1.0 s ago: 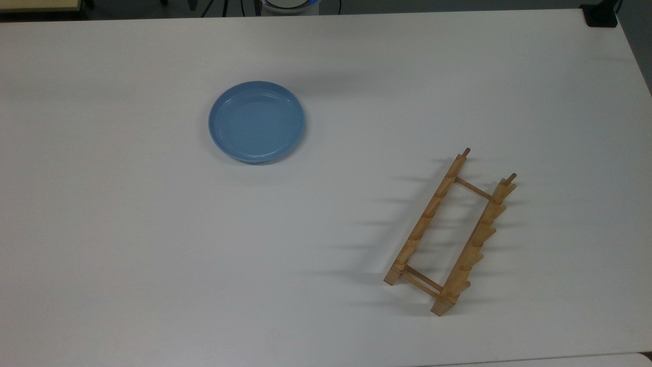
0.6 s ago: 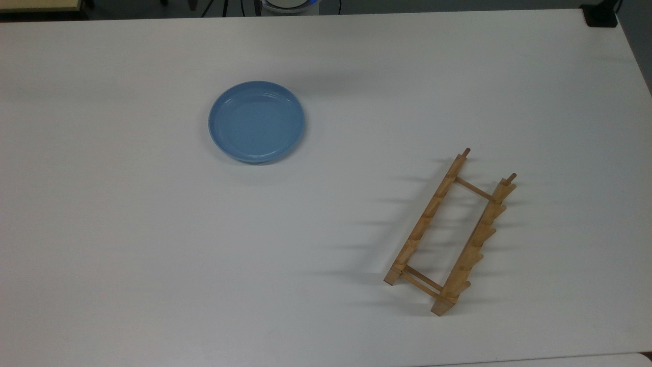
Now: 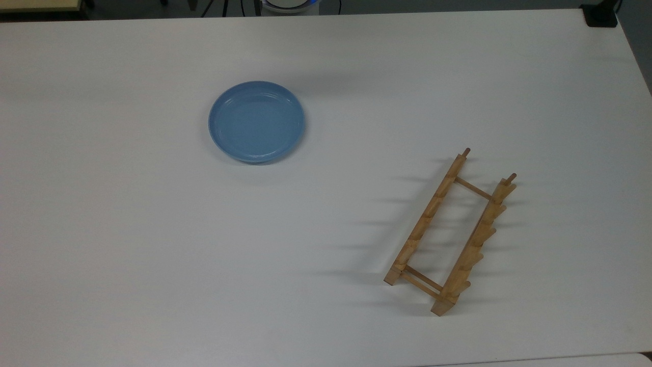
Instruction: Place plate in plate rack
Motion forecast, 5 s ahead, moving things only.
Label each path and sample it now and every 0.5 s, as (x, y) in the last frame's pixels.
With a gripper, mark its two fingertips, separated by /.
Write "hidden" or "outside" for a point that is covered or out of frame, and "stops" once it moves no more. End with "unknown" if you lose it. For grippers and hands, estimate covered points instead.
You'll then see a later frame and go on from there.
blue plate: (257, 122) (257, 122) (257, 122) (257, 122) (257, 122) (257, 122) (259, 128) (260, 133) (313, 120) (401, 118) (456, 133)
gripper: (198, 7)/(256, 12) (194, 8)/(253, 11) (164, 22)/(223, 12) (156, 81)/(207, 73) (182, 116)/(222, 107) (197, 132)/(227, 125) (212, 138)/(214, 137) (205, 136)/(208, 136) (251, 96)/(255, 96) (346, 78)/(348, 79) (420, 91)/(421, 93)

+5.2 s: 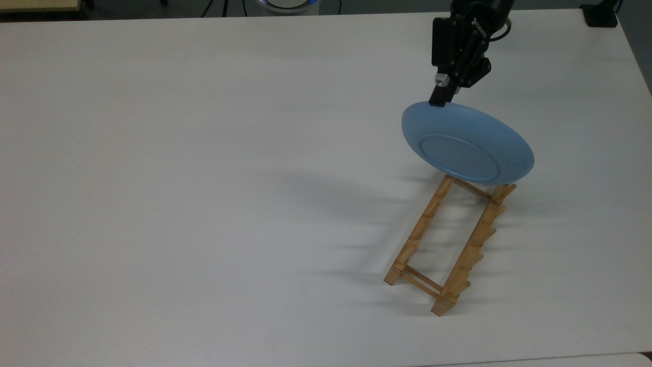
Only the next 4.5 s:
blue plate: (468, 143) (471, 155) (477, 162) (470, 173) (464, 179) (451, 169) (449, 179) (450, 189) stops
gripper: (437, 103)/(438, 105) (445, 126)/(447, 128) (446, 123)/(447, 125) (441, 139)/(443, 140) (440, 150)/(442, 151) (438, 136)/(459, 153) (435, 125)/(465, 151) (439, 111)/(478, 140) (430, 19)/(494, 41) outside

